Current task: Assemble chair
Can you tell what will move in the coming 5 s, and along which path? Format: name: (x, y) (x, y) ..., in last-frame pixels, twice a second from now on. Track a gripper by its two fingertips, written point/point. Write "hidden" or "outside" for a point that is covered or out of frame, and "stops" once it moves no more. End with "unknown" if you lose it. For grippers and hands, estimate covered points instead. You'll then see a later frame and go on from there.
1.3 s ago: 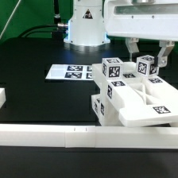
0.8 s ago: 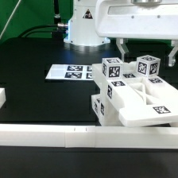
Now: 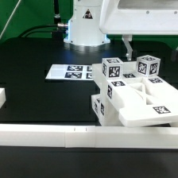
white tagged cube nut: (149, 66) (149, 66) (149, 66) (150, 66) (152, 66) (154, 67) (156, 67) (157, 67) stops
white chair assembly: (136, 95) (136, 95) (136, 95) (137, 95) (138, 95) (139, 94) (141, 94) stops
gripper: (136, 60)/(172, 60) (136, 62)/(166, 60) (144, 61)/(158, 60) (144, 61)/(158, 60) (144, 61)/(160, 61) (145, 60)/(161, 62) (148, 60)/(161, 62) (152, 60)/(161, 62) (146, 60)/(171, 64) (144, 59)/outside (143, 60)/outside

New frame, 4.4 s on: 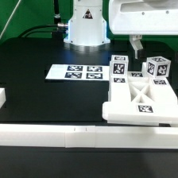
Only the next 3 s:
white chair assembly: (141, 94) (141, 94) (141, 94) (141, 94) (140, 94) (137, 93) (137, 92)
gripper: (144, 59)/(176, 61) (143, 60)/outside (143, 61)/outside (142, 62)/(174, 60) (151, 61)/(165, 61) (151, 61)/(167, 61) (152, 60)/(168, 61)

